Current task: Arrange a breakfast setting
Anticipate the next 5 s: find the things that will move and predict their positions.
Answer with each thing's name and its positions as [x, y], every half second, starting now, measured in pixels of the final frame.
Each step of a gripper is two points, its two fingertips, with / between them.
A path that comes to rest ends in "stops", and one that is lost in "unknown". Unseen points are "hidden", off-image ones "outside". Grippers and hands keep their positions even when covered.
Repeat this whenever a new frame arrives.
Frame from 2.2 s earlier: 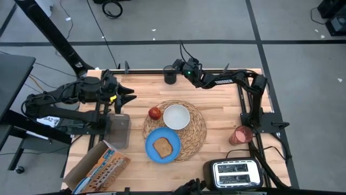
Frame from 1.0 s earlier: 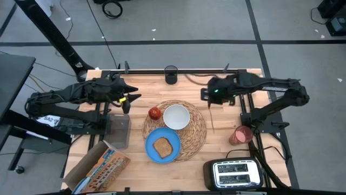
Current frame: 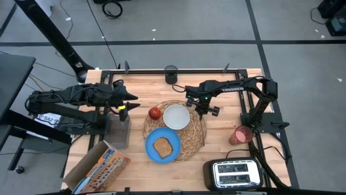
red plastic cup: [241, 135] [241, 135] [241, 135] [241, 135] [241, 135] [241, 135] [241, 136] [241, 136] [234, 128] [215, 109] hidden
robot's left gripper: [139, 99]/[140, 105] [139, 98]/[140, 104] [139, 98]/[140, 104] [139, 98]/[140, 104] [138, 97]/[139, 103] [142, 110]/[140, 117] [139, 126]/[136, 134] [144, 132]/[141, 140] [149, 130]/[147, 138] [138, 125]/[136, 132] [133, 122]/[131, 129]
robot's right gripper: [200, 115]/[200, 115] [198, 116]/[198, 117] [196, 114]/[197, 114] [194, 115]/[197, 117] [193, 104]/[197, 104] [195, 112]/[200, 110] [226, 134]/[232, 130] [236, 138]/[242, 133] [236, 141]/[238, 139] [224, 121]/[224, 121] [200, 96]/[200, 96]

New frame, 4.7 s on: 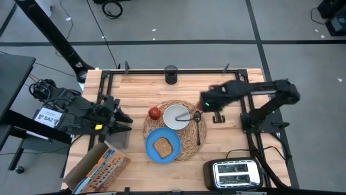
red plastic cup: [207, 101] hidden hidden hidden [191, 89] stops
orange Cheerios box: [98, 170] [98, 170] [98, 170] [98, 170] [98, 170] [98, 170] [98, 170] [99, 170] [99, 171] [102, 172] [111, 171]
robot's left gripper: [134, 122]/[132, 129] [133, 122]/[131, 129] [134, 119]/[133, 125] [136, 112]/[135, 119] [138, 111]/[136, 119] [130, 136]/[128, 144] [92, 174]/[95, 179] [95, 171]/[100, 177] [96, 175]/[96, 175] [93, 177]/[93, 178] [101, 173]/[101, 173]
robot's right gripper: [211, 108]/[211, 108] [198, 94]/[198, 94] [196, 95]/[196, 94] [195, 94]/[193, 90] [195, 96]/[193, 88] [195, 116]/[195, 106] [191, 125]/[189, 116] [190, 134]/[187, 125] [174, 150]/[170, 140] [177, 159]/[171, 145] [152, 167]/[146, 152]

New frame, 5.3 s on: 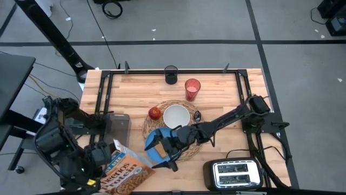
orange Cheerios box: [117, 171] [124, 170] [133, 166] [144, 161] [151, 157] [157, 154] [168, 146] [184, 130] [198, 116] [192, 107] [187, 100]
robot's left gripper: [105, 176]/[105, 176] [118, 175]/[118, 175] [125, 171]/[125, 171] [135, 162]/[135, 162] [134, 161]/[134, 166] [112, 138]/[111, 148] [120, 117]/[121, 130] [155, 106]/[159, 126] [169, 121]/[166, 141] [175, 101]/[178, 117] [169, 96]/[172, 107]
robot's right gripper: [151, 168]/[144, 151] [154, 172]/[146, 155] [152, 167]/[147, 151] [154, 166]/[151, 155] [152, 163]/[151, 159] [157, 162]/[156, 159] [185, 131]/[184, 126] [203, 116]/[201, 112] [207, 115]/[206, 111] [199, 109]/[198, 105] [209, 100]/[207, 89]

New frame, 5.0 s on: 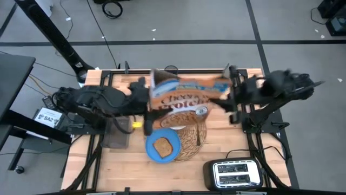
orange Cheerios box: [187, 100] [148, 58] [163, 52] [178, 46] [193, 42] [204, 62] [206, 78] [206, 92] [206, 105] stops
robot's left gripper: [169, 96]/[172, 107] [144, 68]/[146, 79] [158, 57]/[159, 69] [183, 58]/[184, 69] [164, 67]/[164, 87] [147, 82]/[147, 98] [143, 79]/[140, 96] [137, 88]/[132, 105] stops
robot's right gripper: [209, 100]/[207, 89] [207, 107]/[205, 89] [200, 94]/[200, 72] [211, 81]/[210, 63] [220, 76]/[219, 61] [225, 88]/[225, 76] [226, 111]/[223, 100] [231, 112]/[229, 103] [226, 114]/[226, 105] [228, 114]/[227, 104] [230, 111]/[229, 102]

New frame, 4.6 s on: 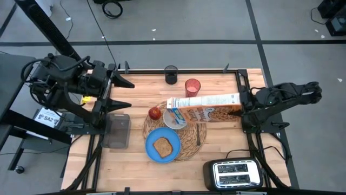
orange Cheerios box: [204, 108] [207, 106] [209, 106] [212, 104] [214, 103] [211, 105] [212, 105] [217, 105] [223, 106] [241, 75] [257, 48]
robot's left gripper: [136, 87]/[132, 105] [137, 89]/[133, 106] [136, 89]/[133, 107] [137, 87]/[133, 105] [140, 92]/[136, 109] [140, 94]/[136, 111] [158, 92]/[158, 108] [167, 93]/[167, 108] [163, 79]/[167, 92] [164, 71]/[171, 88] [184, 79]/[189, 92]
robot's right gripper: [227, 113]/[227, 104] [230, 111]/[229, 101] [232, 111]/[231, 102] [236, 109]/[235, 100] [236, 108]/[235, 99] [233, 110]/[232, 100] [235, 110]/[234, 100] [237, 111]/[236, 102] [244, 110]/[241, 102] [265, 93]/[258, 84] [270, 80]/[263, 69]

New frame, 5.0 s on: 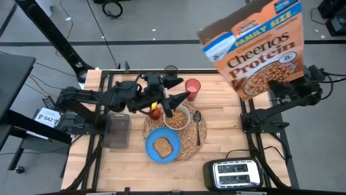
orange Cheerios box: [257, 48] [224, 48] [204, 49] [194, 51] [183, 52] [157, 44] [132, 51] [121, 65] [116, 67] [115, 68] [113, 71]
robot's left gripper: [184, 79]/[189, 92] [191, 80]/[193, 96] [191, 71]/[193, 88] [188, 62]/[186, 77] [185, 60]/[185, 70] [152, 44]/[158, 51] [126, 57]/[133, 59] [117, 71]/[124, 72] [116, 75]/[125, 76] [108, 81]/[119, 83] [97, 89]/[109, 91]
robot's right gripper: [270, 80]/[263, 69] [238, 86]/[233, 74] [227, 83]/[223, 72] [214, 88]/[212, 77] [207, 89]/[207, 74] [224, 94]/[224, 76] [224, 82]/[229, 66] [217, 67]/[228, 54] [203, 71]/[213, 60] [202, 71]/[211, 60] [200, 74]/[207, 63]

